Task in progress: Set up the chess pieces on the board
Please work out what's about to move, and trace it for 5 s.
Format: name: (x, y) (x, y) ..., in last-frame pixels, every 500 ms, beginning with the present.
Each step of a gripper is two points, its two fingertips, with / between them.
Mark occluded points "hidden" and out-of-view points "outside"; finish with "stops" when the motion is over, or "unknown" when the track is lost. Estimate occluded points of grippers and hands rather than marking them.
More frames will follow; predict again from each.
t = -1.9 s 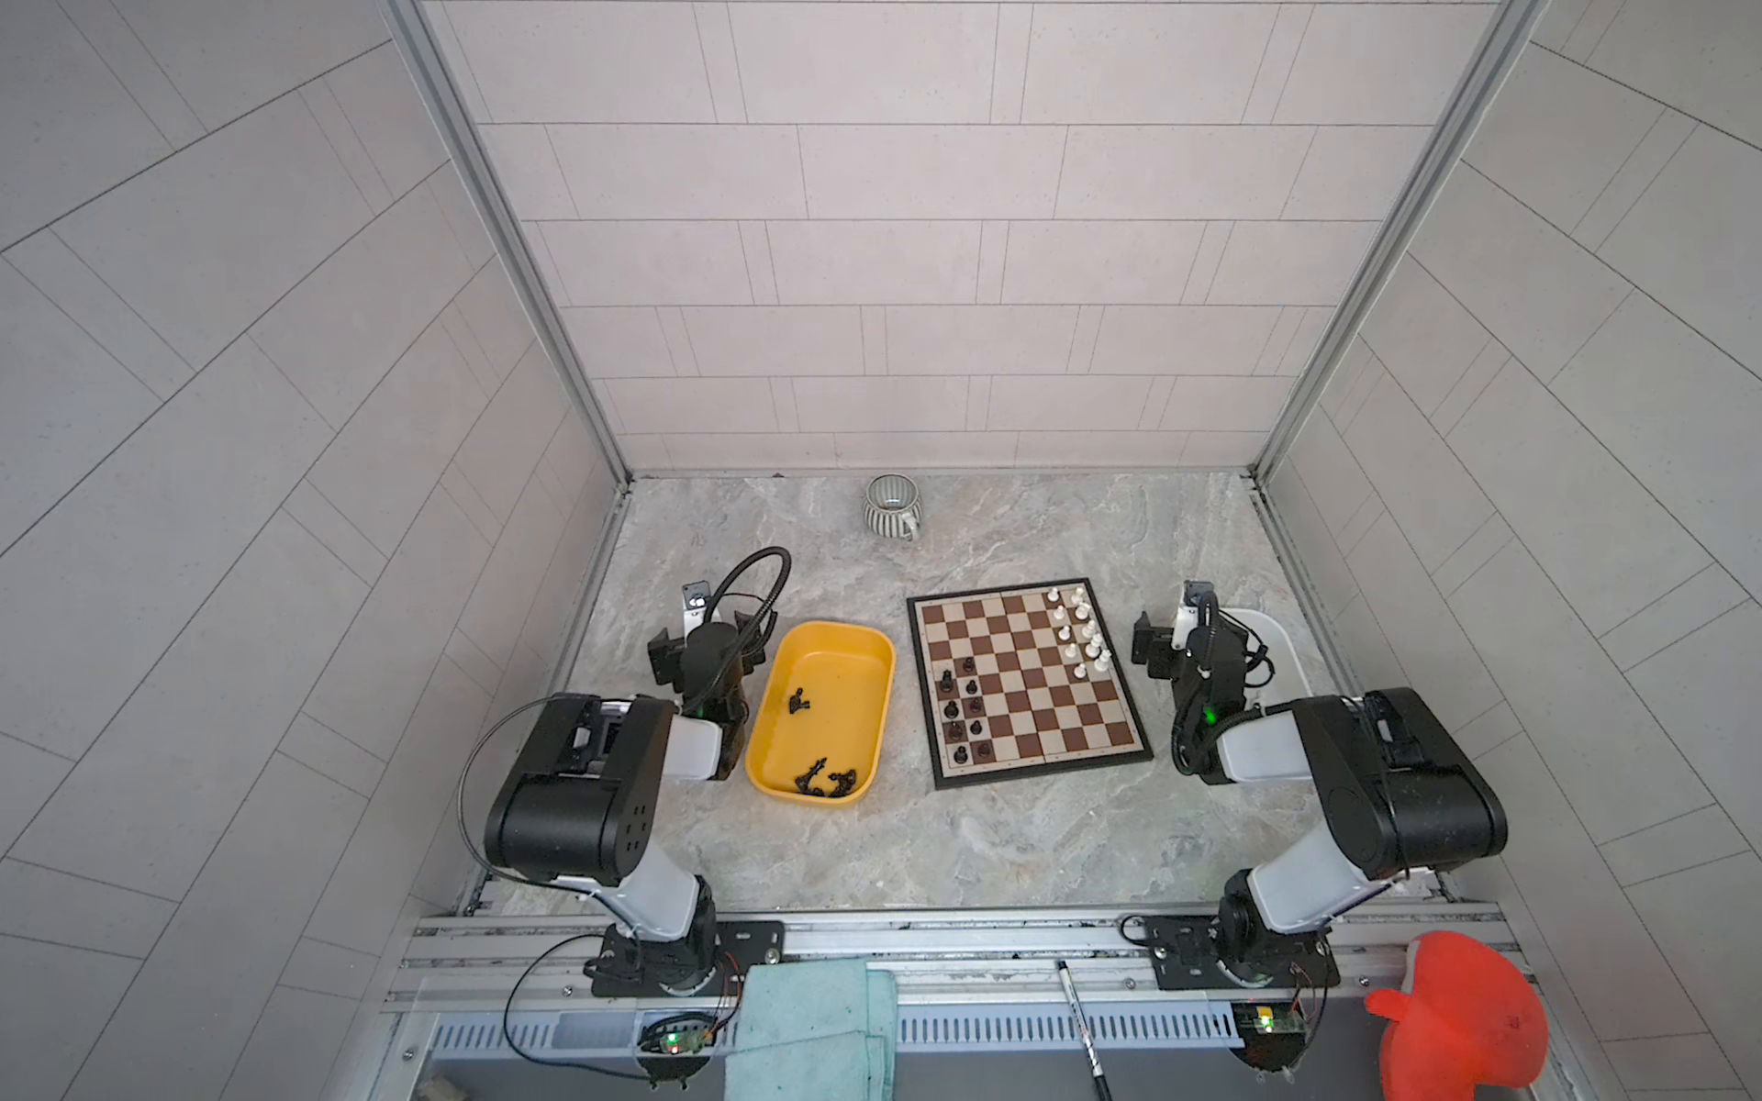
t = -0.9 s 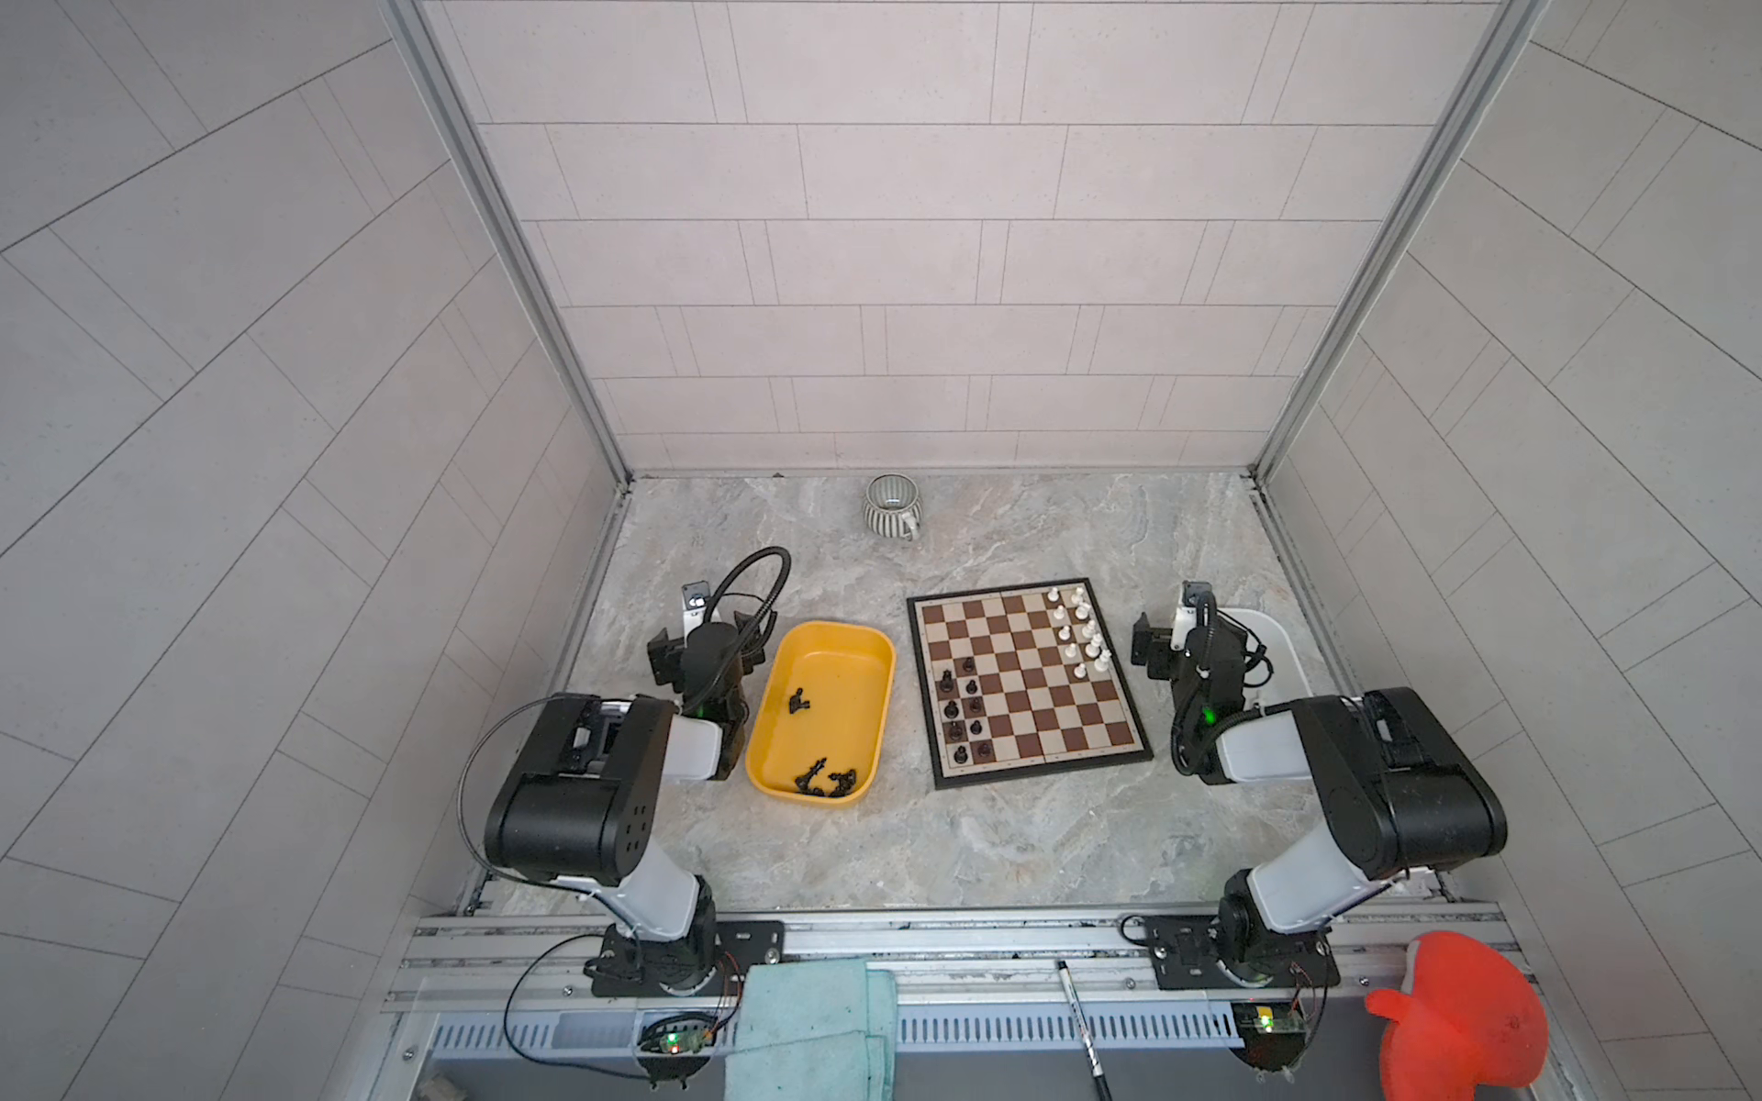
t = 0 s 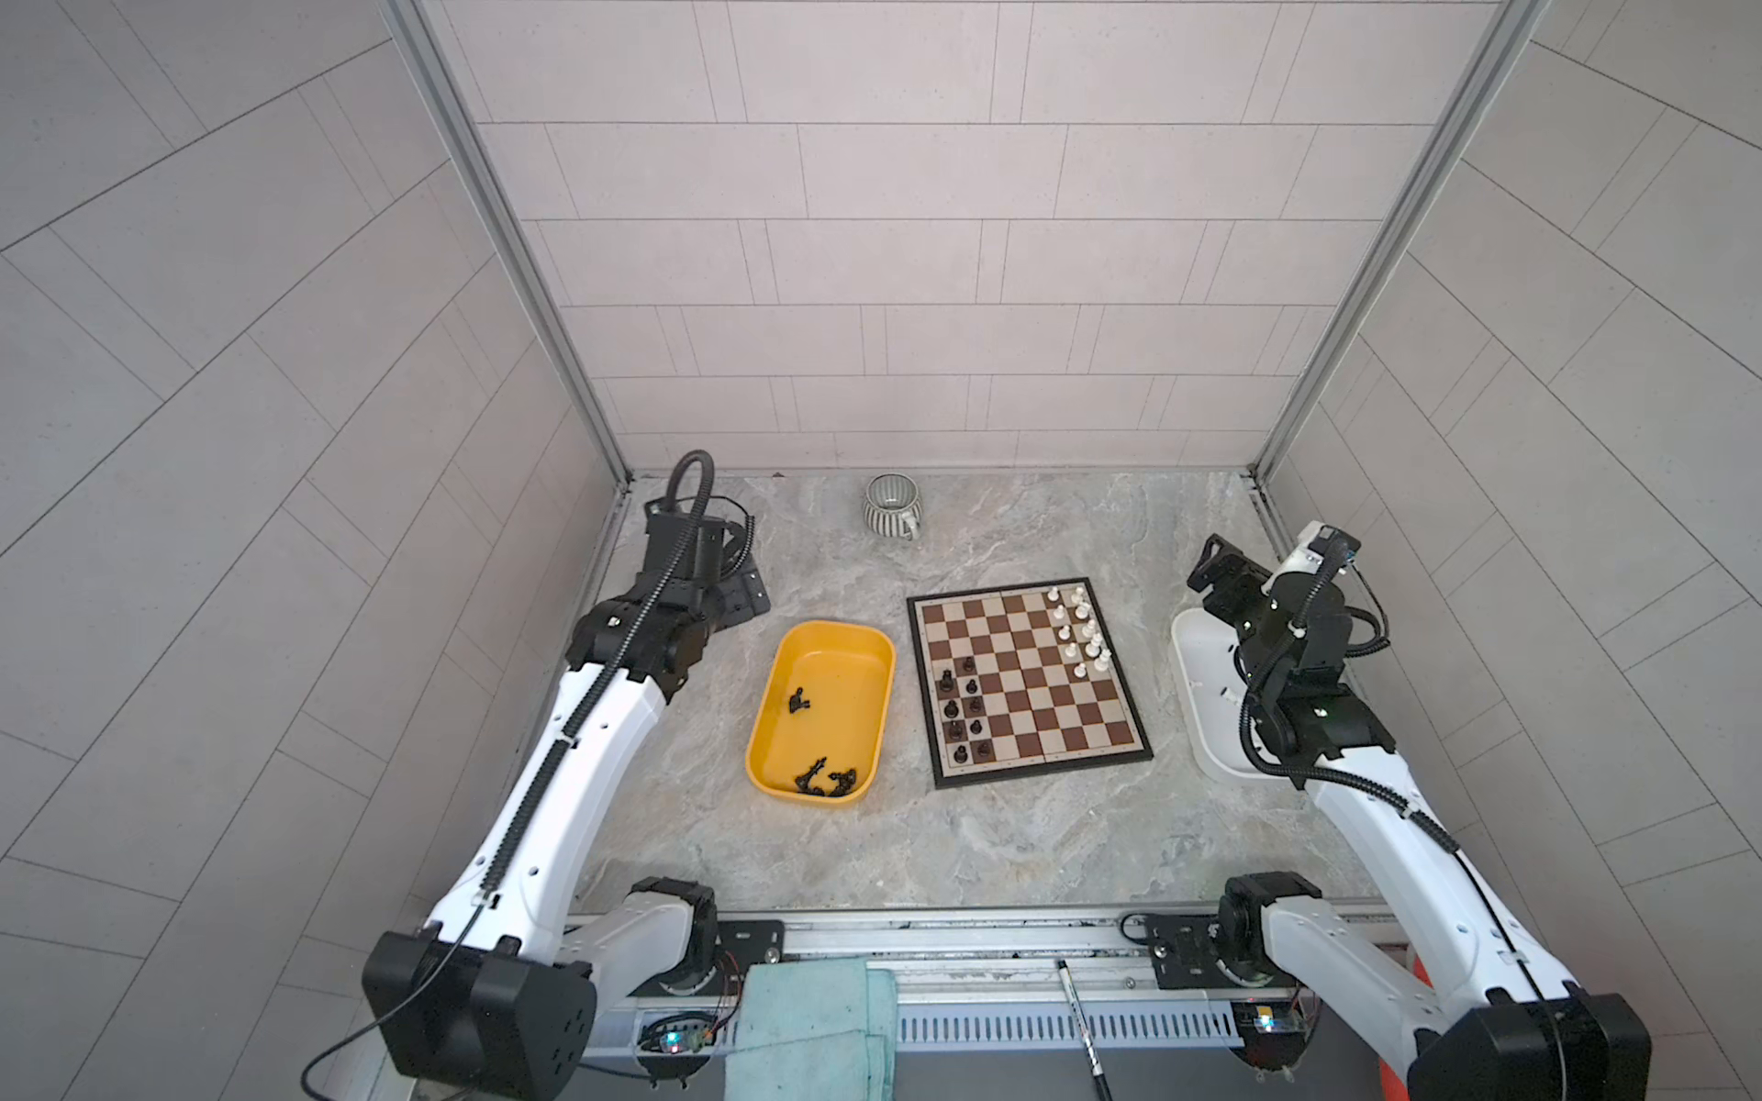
tall black chess piece: (812, 771) (812, 771) (816, 765) (818, 762) (818, 762) (818, 762) (818, 762) (818, 762) (822, 754) (839, 738) (864, 732)
black chess pawn: (798, 702) (798, 702) (794, 700) hidden (804, 685) (804, 685) (804, 685) (805, 685) (824, 691) stops
left gripper: (716, 622)/(763, 606) (760, 705)/(820, 691) (766, 707)/(824, 685) (775, 706)/(833, 674) (791, 686)/(852, 659) (782, 678)/(842, 666) (772, 683)/(830, 677) (777, 685)/(833, 679) (786, 685)/(837, 676) (798, 688)/(849, 678) (812, 694)/(864, 688)
right gripper: (1192, 581)/(1214, 539) (1118, 641)/(1110, 600) (1102, 651)/(1090, 610) (1094, 655)/(1080, 614) (1093, 657)/(1079, 615) (1090, 663)/(1073, 623) stops

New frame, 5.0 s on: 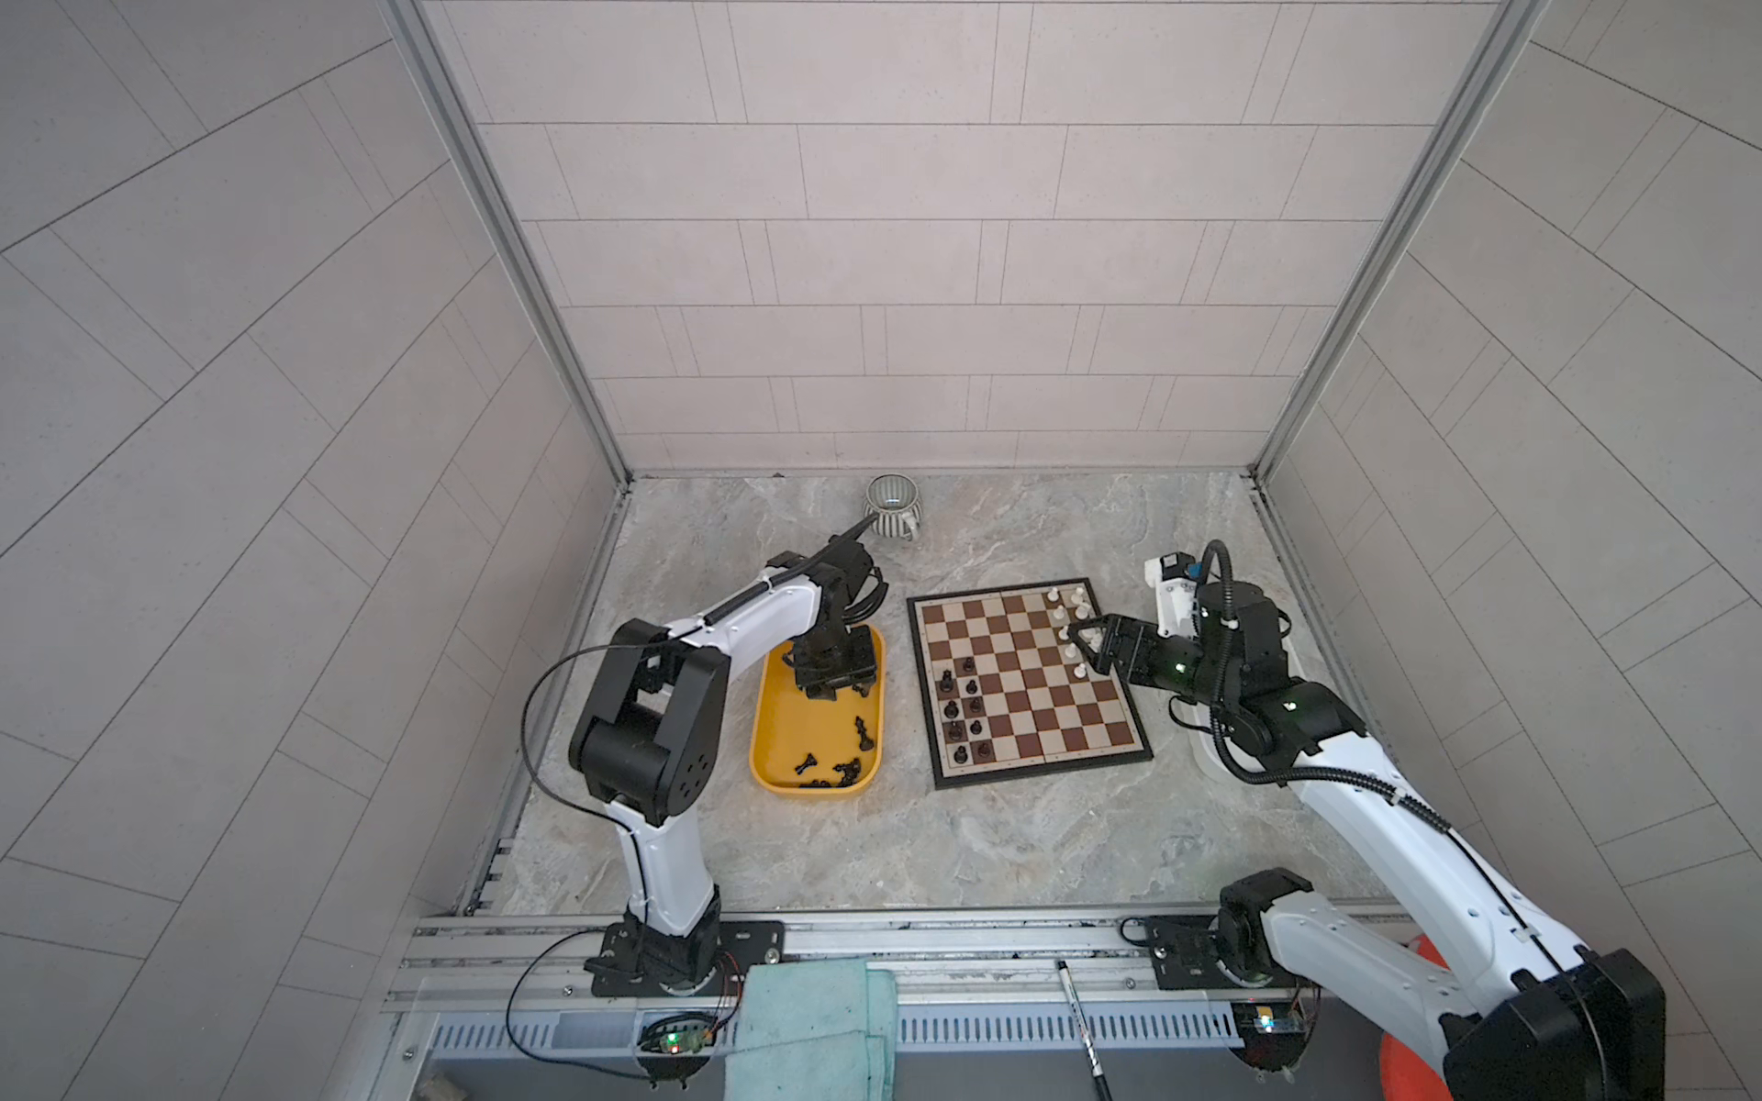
tall black chess piece: (864, 732) (864, 732) (863, 733) (859, 734) (856, 735) (840, 702) (820, 669) stops
black chess pawn: (837, 694) (835, 696) hidden hidden hidden (848, 685) (845, 674) (856, 657) stops
left gripper: (812, 694)/(864, 688) (814, 696)/(864, 686) (817, 703)/(865, 694) (822, 713)/(866, 709) (826, 724)/(867, 724) (809, 696)/(854, 688) (790, 663)/(834, 655) (792, 663)/(839, 655) (800, 677)/(846, 666) (809, 679)/(855, 662) (818, 677)/(864, 652)
right gripper: (1088, 666)/(1068, 628) (1088, 668)/(1068, 630) (1087, 668)/(1067, 630) (1086, 667)/(1065, 629) (1085, 666)/(1063, 628) (1068, 644)/(1046, 606) stops

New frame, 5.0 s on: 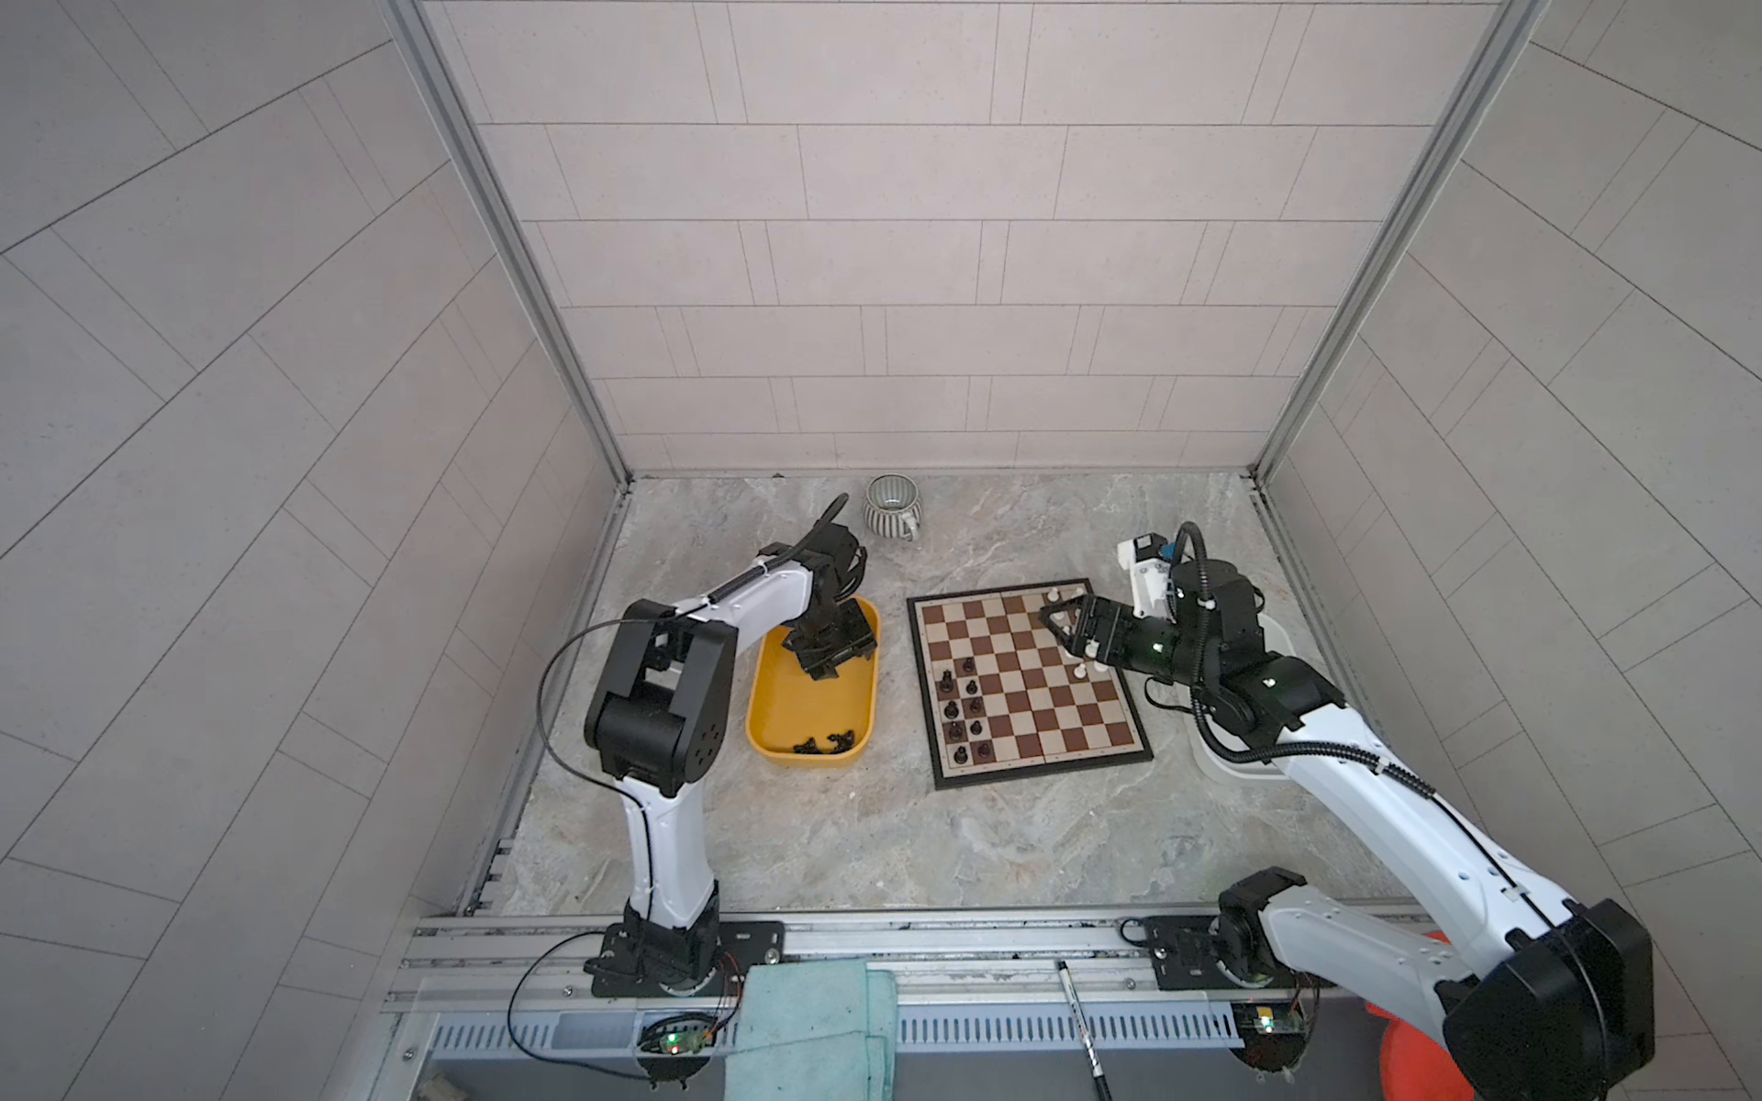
tall black chess piece: (823, 663) (829, 650) (829, 647) (829, 647) (829, 647) (829, 647) (830, 647) (831, 647) (837, 623) (888, 618) (964, 631)
left gripper: (818, 677)/(864, 652) (823, 658)/(864, 633) (823, 655)/(864, 636) (822, 654)/(863, 634) (819, 655)/(855, 640) (819, 657)/(847, 648) (821, 656)/(845, 650) (823, 655)/(842, 652) (830, 629)/(848, 627) (885, 625)/(897, 619) (964, 640)/(969, 629)
right gripper: (1063, 644)/(1041, 608) (1060, 644)/(1038, 611) (1060, 644)/(1038, 614) (1060, 644)/(1038, 614) (1059, 644)/(1037, 611) (1057, 644)/(1035, 608) (1057, 644)/(1035, 607) (1057, 644)/(1035, 606) (1045, 622)/(1023, 588) (1028, 612)/(1006, 584) (997, 622)/(979, 598)

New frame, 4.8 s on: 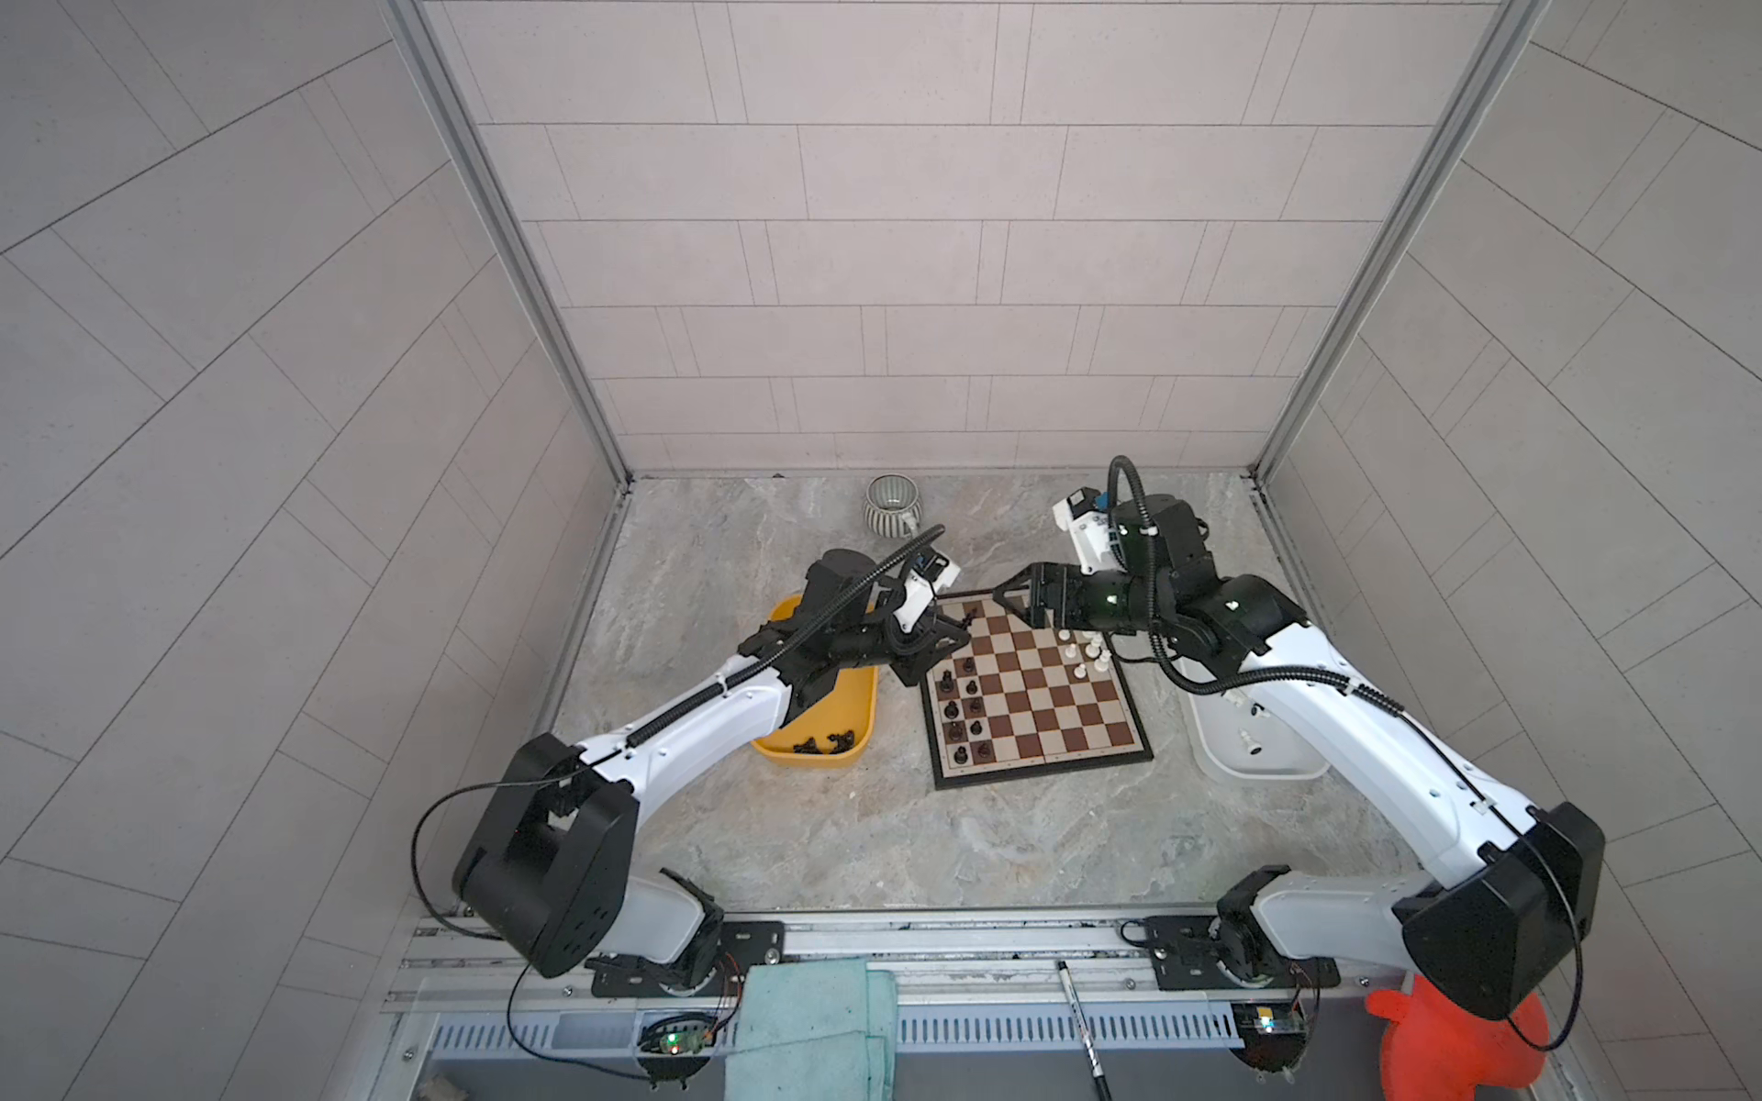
tall black chess piece: (961, 633) (969, 628) (969, 628) (973, 625) (956, 631) (926, 651) (937, 661) stops
left gripper: (961, 641)/(966, 630) (969, 639)/(972, 628) (969, 639)/(972, 628) (982, 656)/(963, 619) (864, 687)/(864, 639) (826, 702)/(829, 652) (829, 702)/(831, 652) (829, 702)/(831, 652) (829, 702)/(831, 652) (819, 691)/(832, 644) (808, 666)/(858, 629)
right gripper: (1013, 617)/(991, 592) (972, 630)/(961, 608) (972, 630)/(966, 619) (974, 630)/(969, 619) (952, 634)/(959, 629) (920, 653)/(931, 651) (931, 667)/(942, 661) (933, 670)/(945, 664) (931, 673)/(948, 665) (944, 659)/(960, 647) (1009, 643)/(988, 607)

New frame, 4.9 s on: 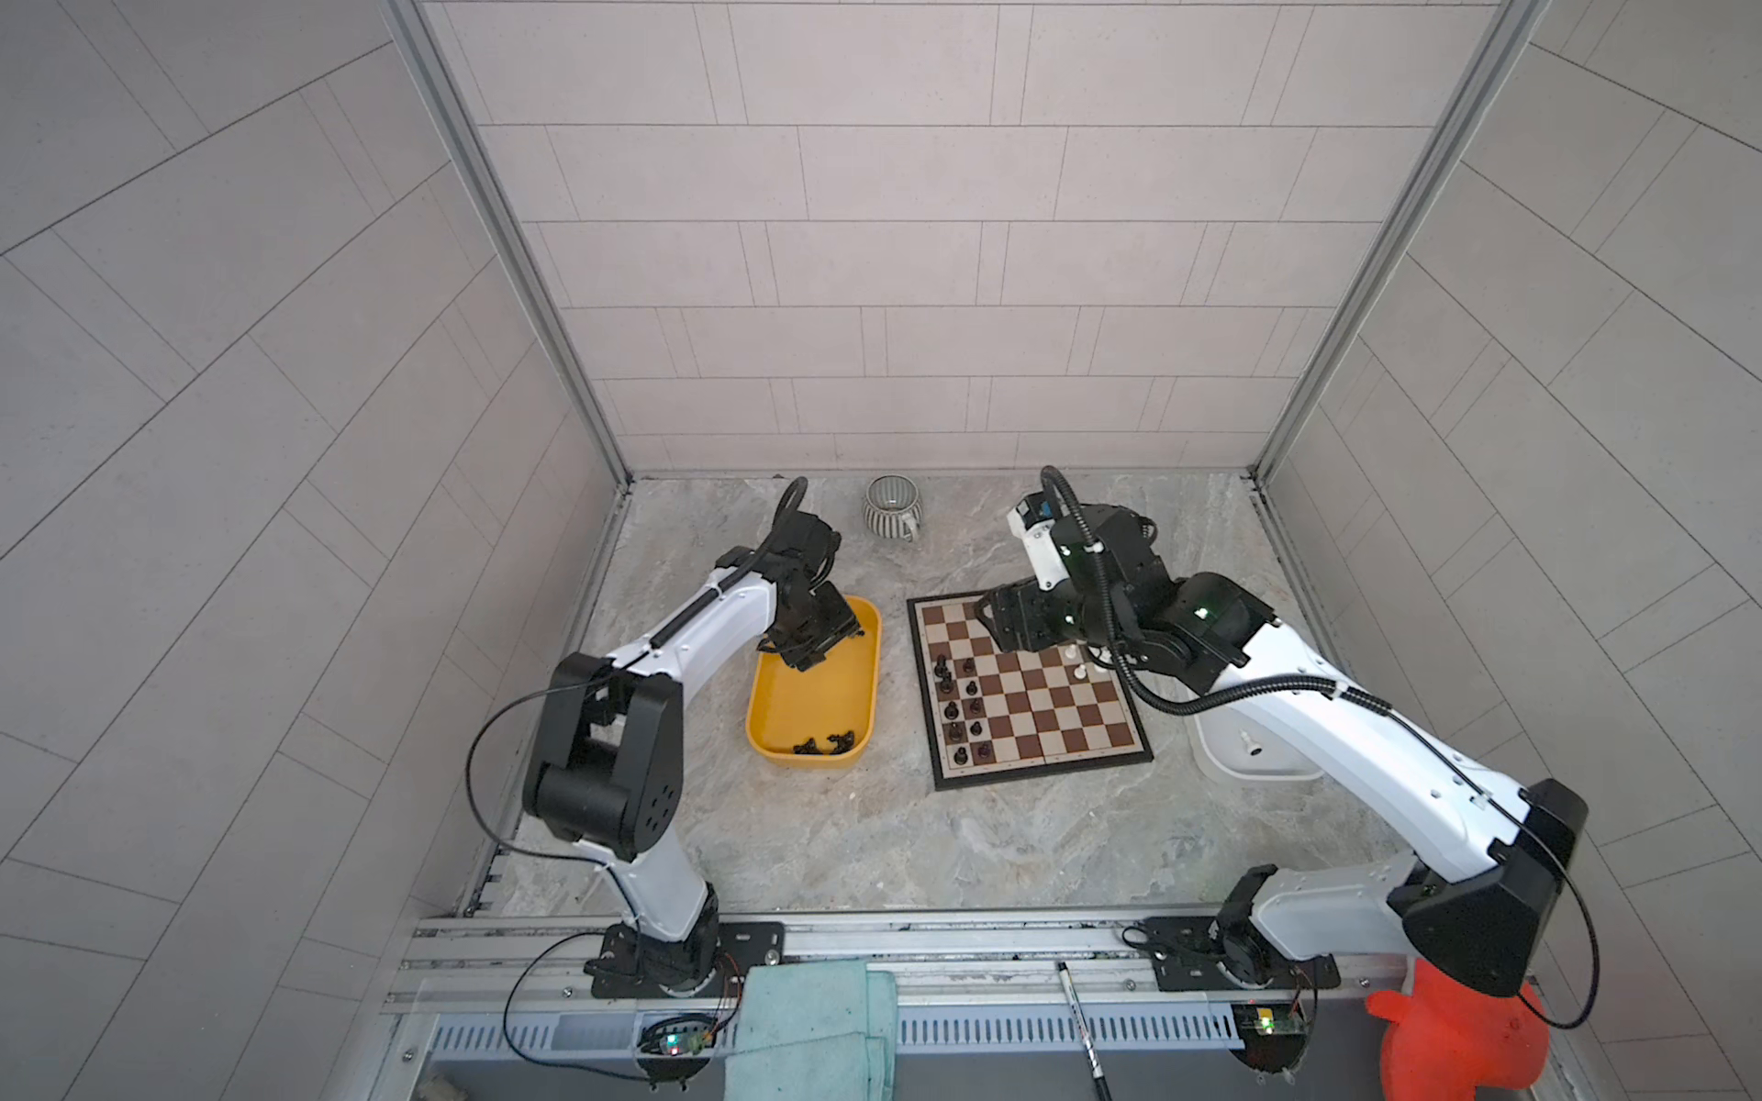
black chess knight: (842, 740) (842, 740) (852, 733) (867, 727) (867, 727) (876, 727) stops
small black chess piece: (804, 746) (804, 746) (816, 741) (831, 738) (831, 738) (841, 740) stops
left gripper: (804, 669)/(856, 630) (826, 652)/(864, 622) (828, 647)/(864, 617) (831, 644)/(867, 611) (820, 641)/(856, 617) (827, 646)/(861, 621) (824, 645)/(857, 624) (823, 647)/(849, 630) (821, 649)/(831, 635) (833, 631)/(839, 618) (844, 628)/(847, 614)
right gripper: (997, 641)/(977, 606) (1057, 650)/(1032, 614) (1062, 657)/(1037, 624) (1079, 655)/(1054, 619) (1079, 655)/(1054, 619) (1079, 655)/(1054, 619) (1079, 655)/(1054, 619) (1078, 655)/(1053, 619) (1047, 653)/(1017, 617) (914, 650)/(896, 623) (864, 636)/(857, 616)

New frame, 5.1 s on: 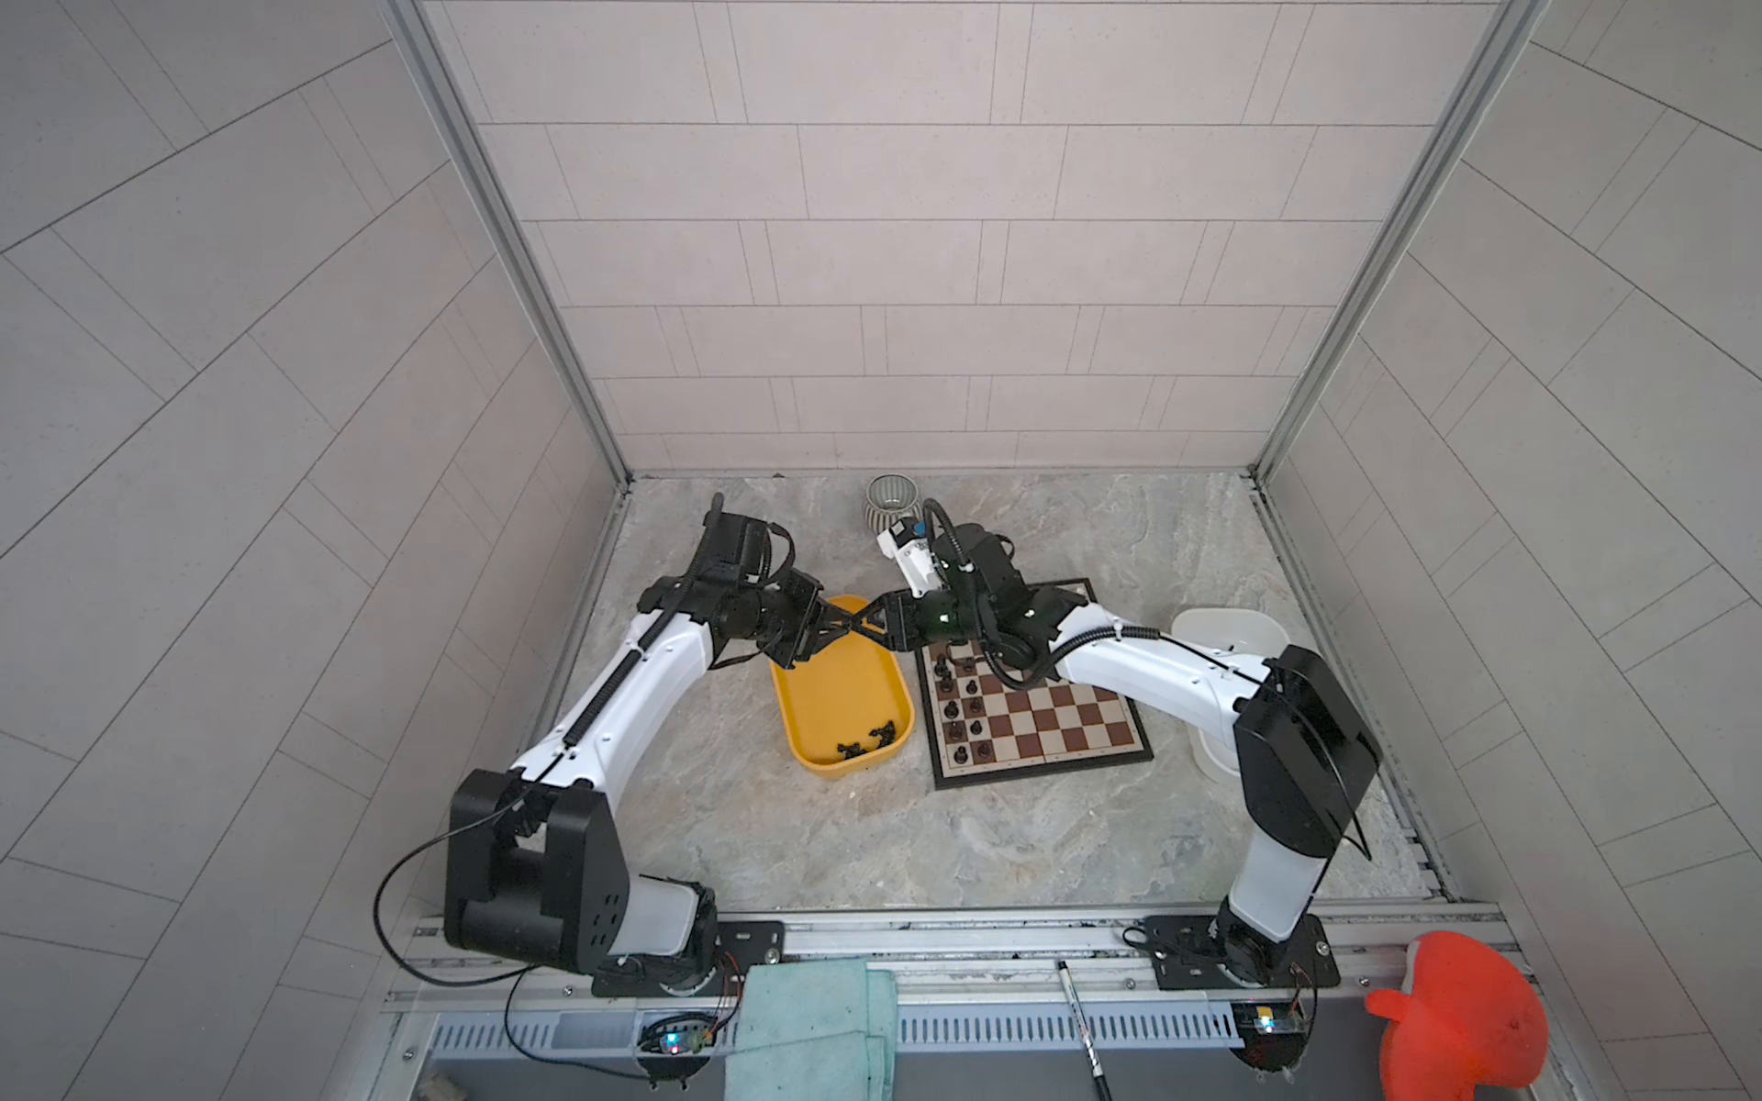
yellow plastic tray: (840, 683) (840, 683) (840, 683) (840, 683) (840, 683) (840, 683) (840, 683) (840, 683) (832, 681) (796, 674) (794, 674)
black chess pawn: (854, 619) (853, 619) (874, 615) (964, 597) (955, 630) (944, 647) hidden hidden hidden hidden (939, 650)
black chess knight: (884, 732) (884, 732) (884, 732) (884, 732) (884, 732) (884, 732) (884, 732) (884, 732) (876, 732) (837, 732) (835, 730)
small black chess piece: (848, 749) (848, 749) (848, 749) (848, 749) (848, 749) (848, 749) (848, 749) (848, 749) (840, 748) (798, 743) (796, 741)
left gripper: (845, 628)/(848, 614) (843, 633)/(848, 611) (836, 641)/(850, 604) (820, 628)/(856, 600) (848, 644)/(856, 606) (842, 636)/(851, 597) (802, 667)/(833, 633) (762, 699)/(815, 668) (723, 717)/(795, 690) (691, 680)/(763, 658) (715, 715)/(774, 691)
right gripper: (859, 633)/(854, 614) (853, 627)/(853, 616) (873, 620)/(876, 611) (958, 603)/(969, 600) (950, 633)/(961, 630) (939, 647)/(953, 644) (930, 654)/(948, 652) (921, 661)/(943, 660) (914, 671)/(938, 671) (911, 694)/(936, 694) (852, 668)/(875, 662)

